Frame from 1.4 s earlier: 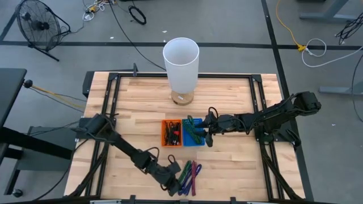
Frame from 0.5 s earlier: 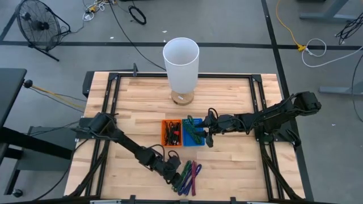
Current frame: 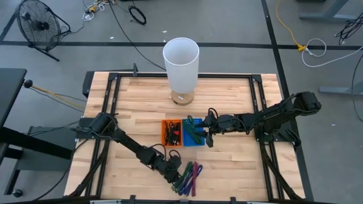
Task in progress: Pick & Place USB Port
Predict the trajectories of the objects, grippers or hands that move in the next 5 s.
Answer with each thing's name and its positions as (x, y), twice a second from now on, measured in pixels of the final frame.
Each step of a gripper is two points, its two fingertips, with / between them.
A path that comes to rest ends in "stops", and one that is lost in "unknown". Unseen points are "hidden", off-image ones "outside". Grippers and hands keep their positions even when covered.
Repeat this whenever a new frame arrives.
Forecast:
green coiled cable: (182, 176) (184, 160) (185, 144) (188, 127) (189, 122) (191, 124) (191, 126) (193, 129) (194, 131) stops
robot's left gripper: (178, 180)/(179, 180) (179, 177)/(179, 177) (178, 156)/(178, 156) (186, 128)/(186, 128) (188, 128)/(188, 128) (188, 129)/(189, 131) (184, 125)/(184, 126) (183, 125)/(183, 126) (182, 125)/(183, 126) (182, 126)/(182, 128) (186, 155)/(186, 156)
robot's right gripper: (194, 133)/(195, 127) (194, 133)/(195, 127) (193, 133)/(194, 127) (192, 134)/(190, 127) (190, 126)/(190, 120) (189, 126)/(189, 125) (192, 128)/(192, 128) (195, 129)/(195, 129) (193, 135)/(194, 134) (189, 133)/(191, 128) (195, 129)/(195, 124)

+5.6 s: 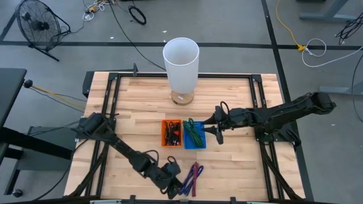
blue coiled cable: (187, 178) (187, 178) (187, 178) (187, 178) (188, 179) (189, 180) (183, 172) (181, 162) (189, 143) (196, 128) (197, 125)
robot's left gripper: (182, 186)/(183, 187) (183, 179)/(185, 182) (182, 180)/(185, 184) (182, 181)/(185, 184) (185, 182)/(188, 186) (185, 183)/(185, 183) (182, 179)/(182, 179) (180, 166)/(180, 166) (186, 143)/(186, 143) (195, 128)/(195, 128) (196, 126)/(196, 126)

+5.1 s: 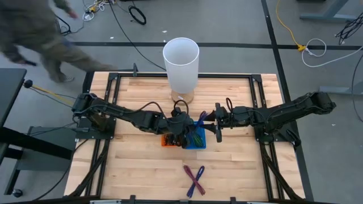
blue coiled cable: (197, 125) (198, 123) (199, 121) (200, 122) (201, 122) (202, 125) (204, 130) (202, 132) (201, 131) (198, 131) (197, 131)
robot's left gripper: (196, 126)/(196, 126) (196, 125)/(196, 125) (197, 126)/(197, 127) (191, 124)/(191, 125) (185, 124)/(185, 124) (185, 125)/(186, 128) (184, 120)/(186, 127) (184, 119)/(186, 126) (184, 119)/(186, 126) (184, 121)/(186, 127) (188, 162)/(186, 169)
robot's right gripper: (199, 125)/(199, 119) (198, 121)/(199, 115) (198, 120)/(198, 120) (199, 122)/(199, 121) (202, 123)/(202, 122) (200, 123)/(200, 123) (204, 133)/(204, 133) (201, 133)/(201, 132) (200, 132)/(202, 127) (199, 126)/(201, 120) (201, 131)/(202, 125)

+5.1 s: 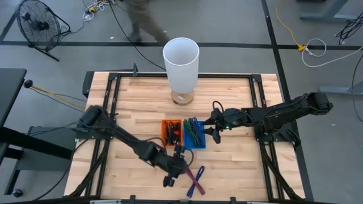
red coiled cable: (194, 180) (194, 180) (194, 180) (195, 179) (195, 167) (195, 144) (194, 121) (196, 120) (197, 119) (198, 118) (198, 123)
robot's left gripper: (188, 165)/(186, 172) (194, 170)/(192, 177) (193, 174)/(190, 180) (193, 174)/(192, 177) (190, 173)/(190, 174) (178, 143)/(178, 144) (187, 123)/(187, 124) (193, 120)/(193, 121) (193, 121)/(194, 122) (191, 120)/(193, 126) (189, 119)/(190, 125)
robot's right gripper: (200, 131)/(201, 124) (199, 131)/(200, 124) (199, 131)/(200, 124) (200, 131)/(200, 124) (200, 131)/(201, 125) (199, 131)/(199, 124) (198, 130)/(196, 121) (199, 125)/(198, 116) (199, 118)/(198, 115) (198, 117)/(198, 117) (200, 125)/(200, 125)

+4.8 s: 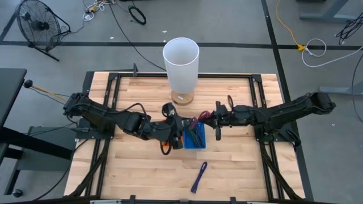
red coiled cable: (199, 119) (198, 129) (196, 134) stops
robot's right gripper: (199, 120)/(199, 119) (199, 130)/(199, 130) (194, 135)/(194, 135) (193, 136)/(194, 132) (192, 122)/(193, 117) (202, 162)/(199, 156) (204, 179)/(200, 173) (204, 183)/(201, 178) (202, 185)/(197, 179) (201, 182)/(197, 176) (200, 179)/(200, 178)

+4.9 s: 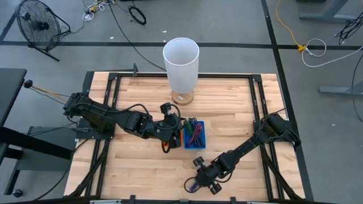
blue coiled cable: (202, 179) (201, 167) (200, 146) (196, 135) (194, 133) (194, 135) (193, 137) stops
robot's left gripper: (186, 119)/(187, 124) (185, 119)/(186, 124) (185, 119)/(186, 124) (184, 119)/(185, 124) (184, 121)/(186, 126) (184, 121)/(186, 126) (184, 121)/(185, 126) (184, 121)/(185, 126) (184, 121)/(185, 126) (169, 115)/(170, 119) (161, 119)/(162, 122)
robot's right gripper: (201, 181)/(198, 176) (197, 172)/(197, 172) (195, 147)/(195, 146) (191, 132)/(191, 132) (191, 130)/(191, 130) (192, 133)/(192, 133) (193, 132)/(194, 132) (190, 133)/(193, 131) (187, 135)/(189, 132) (207, 130)/(207, 127) (229, 124)/(229, 122)

